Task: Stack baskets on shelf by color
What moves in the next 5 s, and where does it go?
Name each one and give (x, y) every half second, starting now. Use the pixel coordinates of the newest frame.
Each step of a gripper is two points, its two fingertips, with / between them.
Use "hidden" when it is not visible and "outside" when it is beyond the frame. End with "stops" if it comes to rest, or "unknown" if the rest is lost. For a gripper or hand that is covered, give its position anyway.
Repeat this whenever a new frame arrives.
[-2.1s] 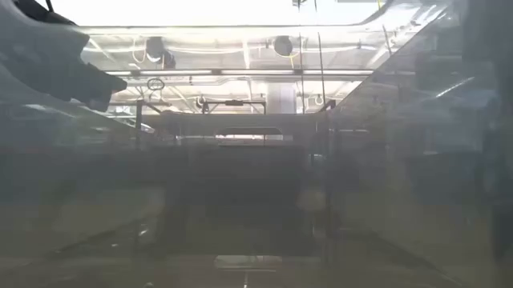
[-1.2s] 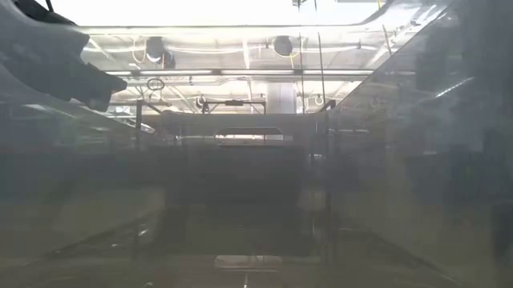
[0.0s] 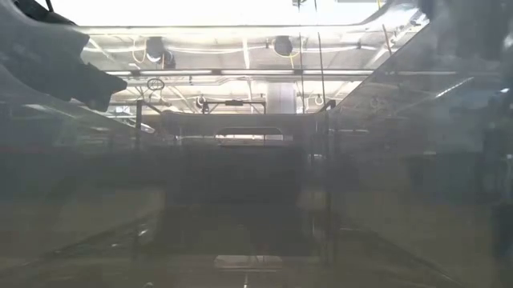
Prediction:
robot's left gripper: (125, 86)/(122, 84) (134, 70)/(131, 69) (132, 24)/(130, 20) outside (108, 79)/(109, 77) (101, 127)/(108, 130) (114, 150)/(118, 151) (99, 151)/(107, 152) (131, 137)/(140, 134) (115, 131)/(119, 130) (92, 145)/(97, 149)
robot's right gripper: (408, 8)/(408, 8) (396, 47)/(396, 47) (386, 46)/(386, 46) (382, 31)/(381, 35) (341, 4)/(341, 17) (331, 17)/(332, 29) (330, 20)/(330, 32) (329, 21)/(330, 33) (329, 33)/(329, 44) (329, 32)/(329, 44) (329, 43)/(330, 53)

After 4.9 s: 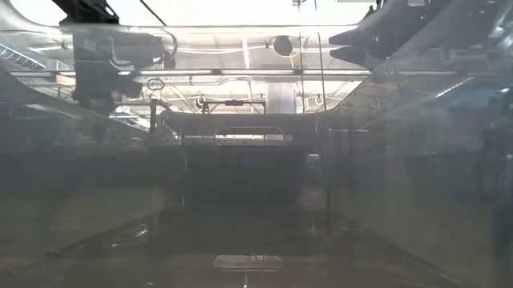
gray translucent basket: hidden hidden hidden (110, 92) (166, 66) (207, 78) (234, 94) (238, 96) (231, 94) (195, 95) (196, 95)
robot's left gripper: (96, 141)/(100, 145) (88, 157)/(94, 159) (88, 142)/(89, 142) (104, 50)/(104, 50) (186, 41)/(186, 41) (211, 64)/(211, 64) (218, 71)/(217, 66) (228, 78)/(225, 73) (213, 77)/(213, 77) (170, 82)/(170, 81) (175, 75)/(174, 73)

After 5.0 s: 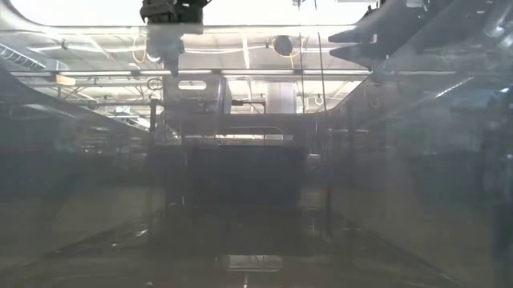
gray translucent basket: hidden hidden hidden hidden hidden hidden hidden (295, 74) (273, 53) (240, 46) (208, 57)
robot's left gripper: (175, 75)/(174, 73) outside (175, 111)/(161, 111) (199, 137)/(183, 139) (197, 145)/(185, 147) (193, 136)/(181, 137) (193, 159)/(180, 161) (219, 121)/(217, 121) outside outside (219, 18)/(219, 18)
robot's right gripper: (328, 42)/(330, 53) (329, 36)/(330, 48) (335, 11)/(335, 26) (344, 0)/(344, 16) outside/(346, 15) outside/(346, 14) outside/(346, 14) outside/(346, 16) outside/(347, 13) (346, 2)/(347, 16) (344, 8)/(345, 22)

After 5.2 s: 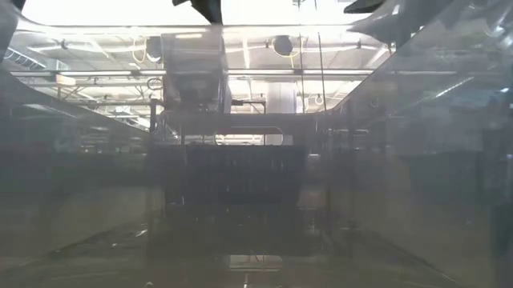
gray translucent basket: (195, 61) (196, 71) (196, 88) stops
gray translucent basket: (253, 156) (253, 156) (253, 156) (253, 156) (253, 156) (253, 156) (254, 134) (255, 113) (233, 66) (196, 2) (196, 22)
robot's left gripper: (221, 31)/(221, 31) (225, 52)/(225, 52) (225, 35)/(234, 32) outside outside outside outside (379, 33)/outside outside outside (209, 17)/(209, 17)
robot's right gripper: (343, 13)/(345, 26) (340, 23)/(343, 35) (339, 25)/(341, 36) (340, 16)/(342, 30) (341, 26)/(342, 40) (356, 31)/(354, 47) (368, 29)/(364, 47) (367, 27)/(364, 45) (366, 24)/(363, 42) (352, 41)/(353, 55) (342, 56)/(346, 68)

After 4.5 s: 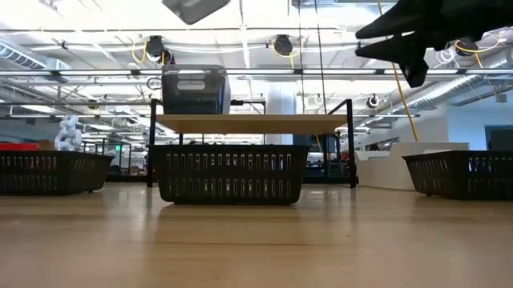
gray translucent basket: (196, 2) (196, 22) (197, 42) (197, 61) (198, 78) stops
robot's left gripper: outside (209, 17)/(209, 17) (210, 37)/(210, 37) (214, 41)/(214, 41) (212, 45)/(211, 41) outside outside outside (247, 6)/outside outside outside
robot's right gripper: (352, 41)/(353, 55) (342, 56)/(346, 68) (342, 62)/(345, 74) (341, 61)/(344, 73) (340, 57)/(343, 69) (341, 48)/(343, 61) (343, 25)/(345, 38) (476, 31)/(477, 53) outside outside outside

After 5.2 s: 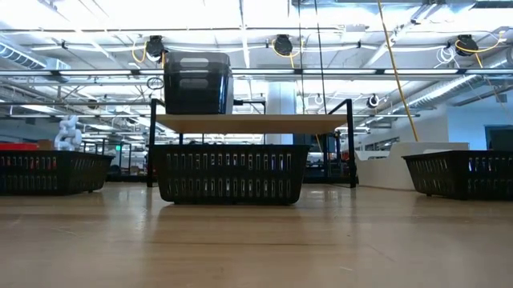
white basket with handle slots: hidden (477, 46) (299, 22) (272, 88) (267, 94) stops
robot's left gripper: outside outside outside (159, 4)/outside (162, 15)/(166, 12) (165, 15)/(170, 11) (178, 8)/(183, 3) (185, 11)/(190, 6) (187, 19)/(192, 14) outside outside
robot's right gripper: outside outside (325, 6)/(325, 6) (291, 90)/(291, 90) (284, 93)/(284, 94) (290, 68)/(289, 71) (413, 76)/(406, 81) (461, 148)/(448, 147) (444, 128)/(434, 128) (357, 90)/(358, 93) (325, 60)/(325, 65)

